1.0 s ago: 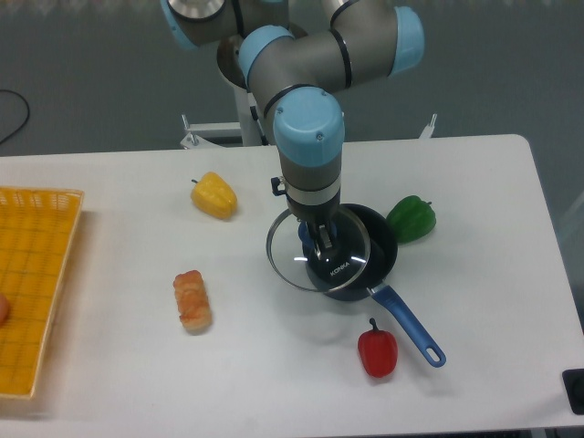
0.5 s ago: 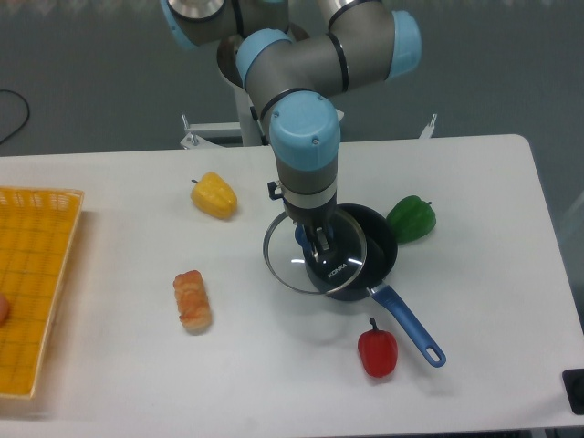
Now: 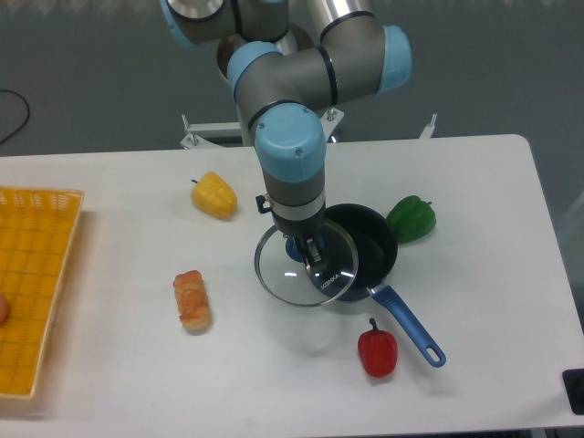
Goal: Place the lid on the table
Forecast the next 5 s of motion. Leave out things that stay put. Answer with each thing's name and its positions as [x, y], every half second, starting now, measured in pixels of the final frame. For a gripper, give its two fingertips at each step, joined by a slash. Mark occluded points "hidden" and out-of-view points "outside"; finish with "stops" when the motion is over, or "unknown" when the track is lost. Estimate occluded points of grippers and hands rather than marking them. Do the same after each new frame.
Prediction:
glass lid with blue knob: [306, 262] [292, 269] [275, 279] [264, 287] [261, 292] [260, 297] [259, 300] [258, 302] [257, 303] stops
gripper: [318, 261]/[306, 238] [306, 269]/[293, 247] [284, 282]/[270, 261] [275, 290]/[260, 270] [273, 294]/[258, 274] [273, 298]/[259, 279] [271, 304]/[257, 285] [270, 305]/[255, 286] [267, 307]/[254, 287] stops

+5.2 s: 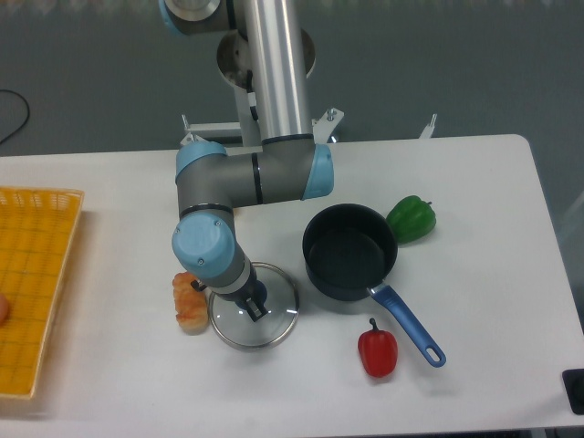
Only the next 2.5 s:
gripper: [266, 308]/[251, 288] [267, 308]/[253, 288] [268, 309]/[252, 287] [270, 312]/[251, 285] [269, 316]/[249, 286] [275, 319]/[249, 281]

